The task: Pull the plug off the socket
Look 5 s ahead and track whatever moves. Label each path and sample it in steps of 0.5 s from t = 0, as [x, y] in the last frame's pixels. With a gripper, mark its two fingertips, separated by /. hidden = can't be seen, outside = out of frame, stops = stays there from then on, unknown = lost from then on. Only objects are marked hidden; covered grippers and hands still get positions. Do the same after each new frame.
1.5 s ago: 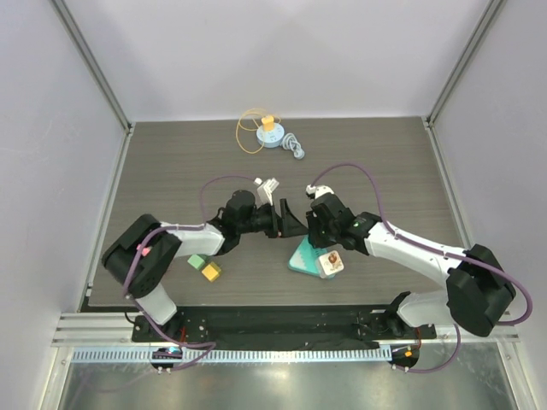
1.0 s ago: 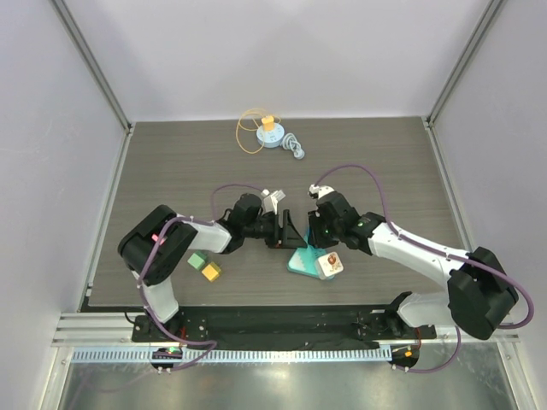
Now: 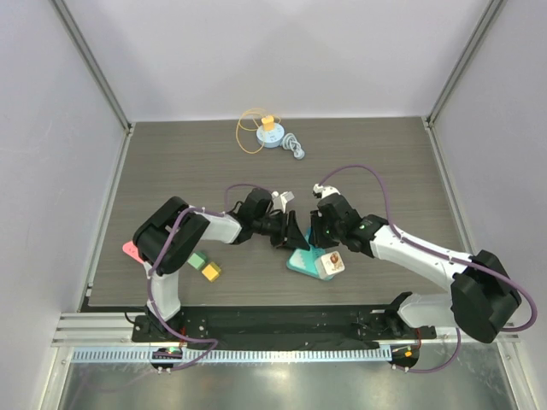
blue plug adapter: [314, 237] hidden hidden hidden hidden hidden hidden [426, 264] [426, 264] hidden [426, 264]
robot's right gripper: [311, 240]/[316, 239] [317, 225]/[323, 225] [347, 214]/[352, 215] [413, 225]/[416, 230] [436, 250]/[437, 257] [428, 258]/[430, 264] [426, 252]/[430, 270] [423, 242]/[430, 272] [419, 217]/[433, 246] [340, 219]/[362, 228] [311, 256]/[332, 254]

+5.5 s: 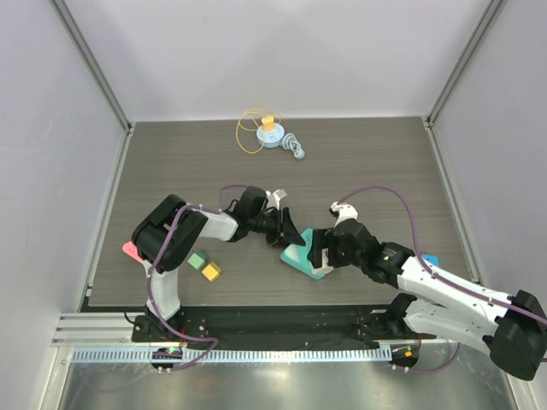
teal triangular power strip: [305, 255] [305, 255] [305, 255] [304, 255] [304, 254] [306, 252] [310, 251] [311, 249] [309, 249] [311, 245] [317, 243]
white cube plug: [324, 261] [324, 261] [324, 261] [322, 259] [322, 258] [324, 258] [328, 257] [330, 256] [327, 255] [329, 251] [337, 250]
robot's left gripper: [299, 247]/[305, 244] [299, 247]/[305, 244] [299, 247]/[305, 244] [298, 248]/[304, 244] [298, 246]/[304, 243] [299, 245]/[306, 243] [305, 240]/[312, 239] [305, 241]/[312, 239] [302, 242]/[309, 240] [304, 238]/[311, 237] [311, 232]/[318, 231]
robot's right gripper: [309, 257]/[334, 252] [311, 256]/[333, 252] [312, 259]/[330, 256] [310, 258]/[329, 255] [309, 256]/[328, 254] [312, 256]/[331, 254] [320, 252]/[338, 254] [320, 253]/[338, 255] [315, 253]/[334, 253] [318, 250]/[337, 249] [329, 244]/[346, 246]

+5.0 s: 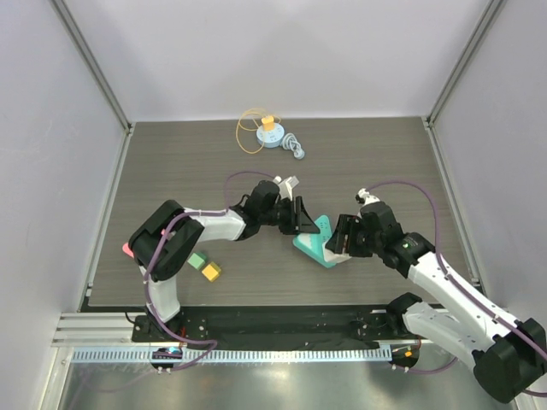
teal triangular power strip: [317, 243] [317, 243] [320, 239] [307, 247] [304, 250] [303, 252] [302, 254] stops
white cube plug: [338, 249] [336, 249] [340, 245] [342, 240] [369, 227] [414, 229] [422, 227] [421, 229] [424, 231] stops
robot's left gripper: [311, 232]/[318, 231] [309, 234]/[317, 232] [312, 229]/[320, 227] [299, 237]/[307, 236] [299, 238]/[308, 238] [298, 241]/[306, 240] [297, 242]/[305, 241] [298, 242]/[306, 241] [298, 242]/[306, 241] [298, 242]/[305, 241] [293, 243]/[300, 241]
robot's right gripper: [329, 244]/[346, 246] [326, 247]/[346, 246] [331, 240]/[350, 241] [333, 232]/[351, 236] [362, 216]/[380, 226] [418, 223]/[424, 242] [425, 218]/[430, 236] [423, 220]/[427, 238] [426, 215]/[437, 241] [436, 202]/[451, 229] [344, 206]/[365, 217]

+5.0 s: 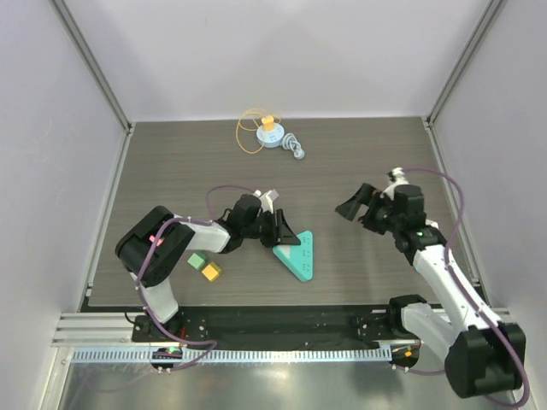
teal triangular power strip: [297, 255] [288, 254] [285, 253] [282, 250] [280, 249] [287, 243] [351, 205] [396, 191] [400, 184] stops
robot's left gripper: [292, 243]/[299, 242] [284, 242]/[289, 239] [280, 239]/[284, 237] [277, 238]/[281, 236] [273, 237]/[283, 233] [264, 231]/[275, 225] [260, 235]/[273, 228] [262, 240]/[276, 238] [257, 247]/[274, 246] [256, 245]/[274, 244] [251, 244]/[268, 243]
robot's right gripper: [338, 209]/[359, 218] [294, 245]/[310, 249] [288, 246]/[301, 250] [282, 259]/[289, 261] [284, 258]/[290, 259] [295, 250]/[300, 250] [352, 210]/[359, 215] [393, 193]/[396, 201] [397, 191]/[400, 198] [393, 180]/[396, 192] [382, 190]/[393, 209]

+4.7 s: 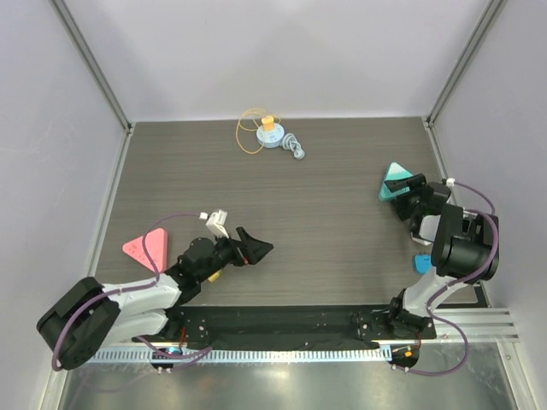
round light-blue socket with coiled cord: [271, 136] [271, 136] [271, 136] [271, 136] [271, 136] [271, 137] [275, 158] [269, 207] [275, 230] stops
yellow plug with yellow cable: [268, 123] [268, 123] [268, 123] [268, 123] [268, 123] [268, 124] [273, 144] [266, 194] [272, 216] [273, 219] hidden
robot's left gripper: [254, 244]/[272, 244] [250, 244]/[268, 244] [244, 243]/[261, 241] [242, 242]/[260, 239] [241, 240]/[258, 236] [241, 240]/[258, 236] [240, 244]/[259, 239] [243, 245]/[261, 241] [240, 245]/[258, 240] [251, 229]/[270, 228] [260, 226]/[284, 227]
robot's right gripper: [386, 182]/[393, 201] [374, 192]/[391, 210] [336, 170]/[360, 180] [297, 141]/[320, 145] [291, 149]/[305, 151] [290, 150]/[299, 152] [293, 176]/[302, 178] [290, 230]/[300, 231] [300, 251]/[310, 252] [299, 255]/[311, 257] [298, 242]/[321, 240]

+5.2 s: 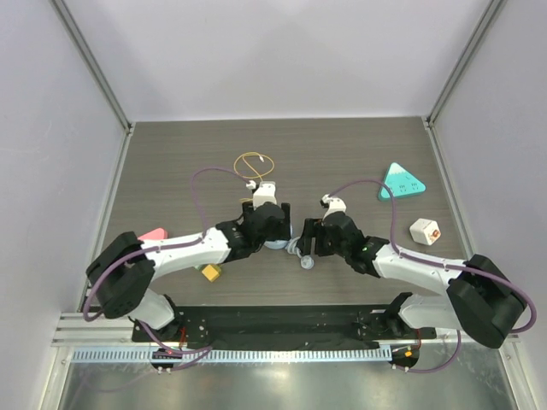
robot's left gripper: [263, 223]/[288, 225] [268, 223]/[286, 225] [267, 221]/[287, 223] [269, 218]/[283, 220] [269, 214]/[288, 217] [273, 212]/[286, 215] [268, 219]/[281, 222] stops
robot's right gripper: [298, 244]/[317, 242] [299, 245]/[316, 243] [299, 246]/[316, 244] [299, 248]/[316, 246] [297, 242]/[315, 240] [301, 234]/[320, 234] [292, 223]/[306, 224] [288, 229]/[294, 229] [284, 229]/[289, 230] [282, 231]/[289, 232] [281, 231]/[286, 232]

